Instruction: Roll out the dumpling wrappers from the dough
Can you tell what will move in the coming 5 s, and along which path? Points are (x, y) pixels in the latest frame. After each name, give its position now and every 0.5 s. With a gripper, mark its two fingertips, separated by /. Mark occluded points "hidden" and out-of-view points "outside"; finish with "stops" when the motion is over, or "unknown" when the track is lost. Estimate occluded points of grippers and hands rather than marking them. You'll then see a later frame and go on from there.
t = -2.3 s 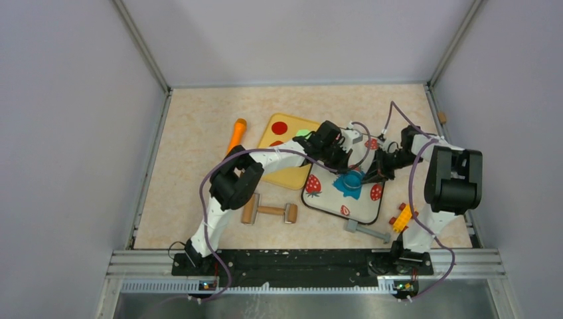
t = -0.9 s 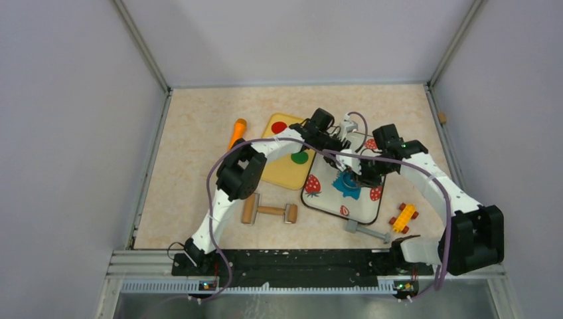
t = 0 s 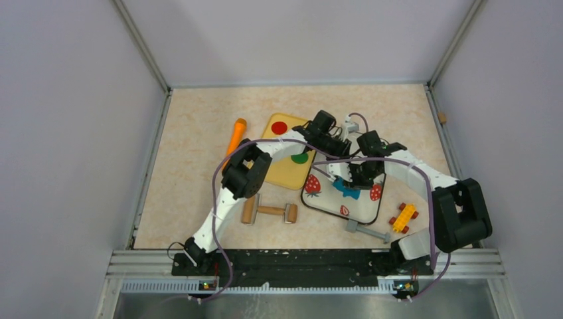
robot's left gripper: (351, 169)/(352, 171) (351, 170)/(353, 171) (352, 171)/(352, 171) (354, 171)/(354, 171) (356, 171)/(356, 171) (358, 171)/(358, 171) (359, 171)/(359, 171) (354, 174)/(354, 174) (351, 174)/(351, 174) (345, 162)/(348, 164) (307, 146)/(312, 152)
robot's right gripper: (354, 189)/(353, 185) (353, 189)/(353, 188) (353, 189)/(353, 189) (351, 189)/(351, 189) (348, 189)/(348, 189) (346, 189)/(346, 188) (346, 189)/(346, 188) (347, 193)/(347, 193) (349, 195)/(349, 194) (348, 191)/(349, 183) (366, 163)/(373, 158)

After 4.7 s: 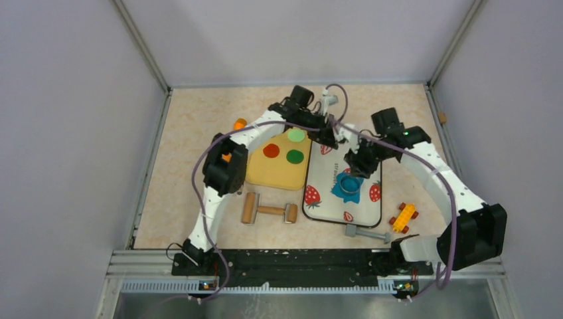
robot's left gripper: (333, 145)/(338, 147) (302, 168)/(305, 176) (302, 180)/(303, 190) (309, 169)/(314, 178) (307, 171)/(314, 175) (310, 167)/(310, 167) stops
robot's right gripper: (352, 174)/(356, 165) (367, 167)/(375, 165) (366, 171)/(376, 171) (379, 174)/(385, 160) (379, 162)/(388, 149) (378, 183)/(381, 168) (368, 187)/(367, 169) (361, 185)/(357, 168) (361, 186)/(356, 173) (359, 183)/(359, 182) (361, 188)/(361, 187)

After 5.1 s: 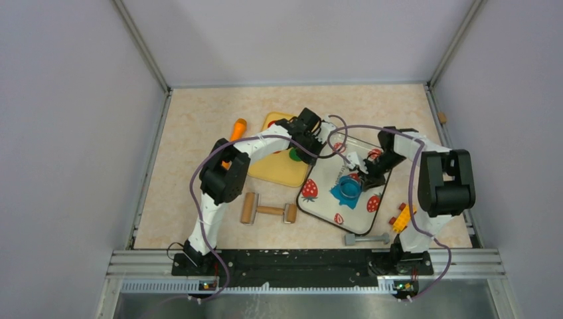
small blue dough bit: hidden hidden hidden (361, 170) (362, 157) (362, 156) (362, 154) (362, 152) (346, 157) stops
robot's left gripper: (314, 165)/(314, 165) (314, 165)/(314, 165) (312, 163)/(316, 167) (332, 148)/(342, 154) (347, 155)/(356, 157) (355, 147)/(365, 148) (355, 146)/(366, 147) (352, 144)/(363, 146) (333, 146)/(346, 147) (323, 137)/(335, 141) (282, 128)/(296, 131)
robot's right gripper: (362, 190)/(362, 189) (365, 194)/(365, 193) (362, 181)/(362, 176) (357, 163)/(362, 163) (357, 147)/(362, 151) (356, 150)/(360, 154) (357, 148)/(362, 152) (357, 144)/(362, 149) (363, 135)/(368, 137) (356, 170)/(362, 164) (354, 180)/(360, 174)

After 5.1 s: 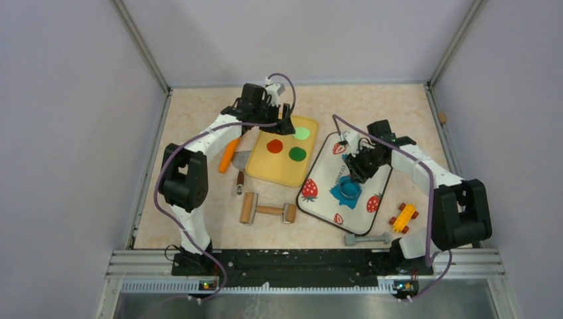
metal ring cutter: (350, 189) (350, 189) (348, 190) (348, 191) (348, 192) (345, 183) (329, 168) (285, 179) (265, 193) stops
robot's left gripper: (280, 129)/(295, 132) (278, 127)/(293, 130) (277, 127)/(292, 130) (277, 127)/(291, 130) (276, 126)/(291, 130) (273, 126)/(288, 130) (241, 110)/(258, 113) (209, 128)/(228, 130) (196, 136)/(217, 136) (203, 140)/(221, 138) (242, 143)/(256, 148)
robot's right gripper: (352, 180)/(357, 174) (353, 182)/(355, 179) (354, 182)/(354, 181) (351, 183)/(355, 176) (353, 186)/(355, 184) (353, 185)/(353, 184) (333, 154)/(333, 154) (284, 171)/(284, 171) (263, 184)/(263, 184) (263, 184)/(264, 178) (321, 159)/(330, 147)

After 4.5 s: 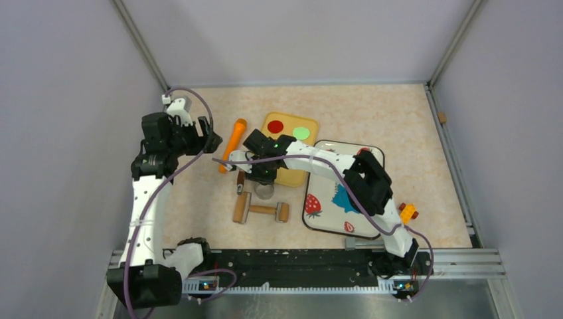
robot's left gripper: (202, 140)/(221, 139) (234, 141)/(248, 144) (291, 158)/(302, 166) (307, 170)/(315, 172) (309, 176)/(315, 177) (310, 178)/(313, 178) (311, 178)/(312, 178) (312, 178)/(313, 178) (312, 178)/(313, 178) (315, 175)/(315, 175) (316, 174)/(317, 174)
robot's right gripper: (263, 184)/(263, 178) (311, 162)/(319, 150) (348, 181)/(364, 174) (339, 186)/(356, 177) (335, 186)/(351, 178) (339, 186)/(352, 179) (341, 187)/(353, 179) (337, 190)/(351, 181) (341, 190)/(352, 181) (347, 185)/(353, 181) (352, 180)/(356, 177)

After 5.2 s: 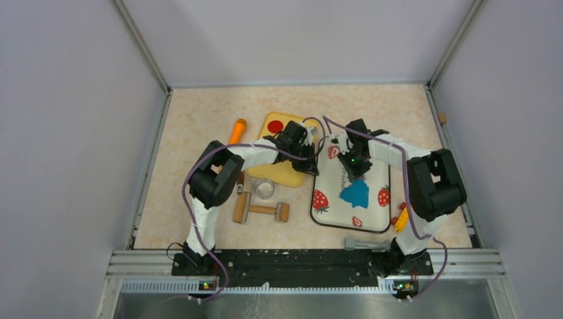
blue dough strip: hidden (365, 186) (369, 196) (339, 194) (337, 166) (351, 137) (344, 163) (345, 160) (342, 160) (340, 164) (340, 165)
robot's left gripper: (316, 174)/(317, 174) (317, 174)/(318, 174) (317, 173)/(318, 173) (317, 172)/(318, 172) (315, 169)/(315, 169) (314, 170)/(315, 170) (312, 161)/(320, 160) (330, 144)/(338, 137) (340, 150)/(349, 144) (336, 156)/(346, 151) (330, 135)/(341, 133)
robot's right gripper: (354, 179)/(357, 177) (373, 180)/(375, 179) (368, 191)/(369, 190) (337, 189)/(337, 187) (335, 147)/(335, 146) (351, 126)/(352, 125) (346, 154)/(358, 149) (348, 151)/(357, 133) (344, 147)/(352, 127) (349, 136)/(360, 116) (351, 161)/(360, 142)

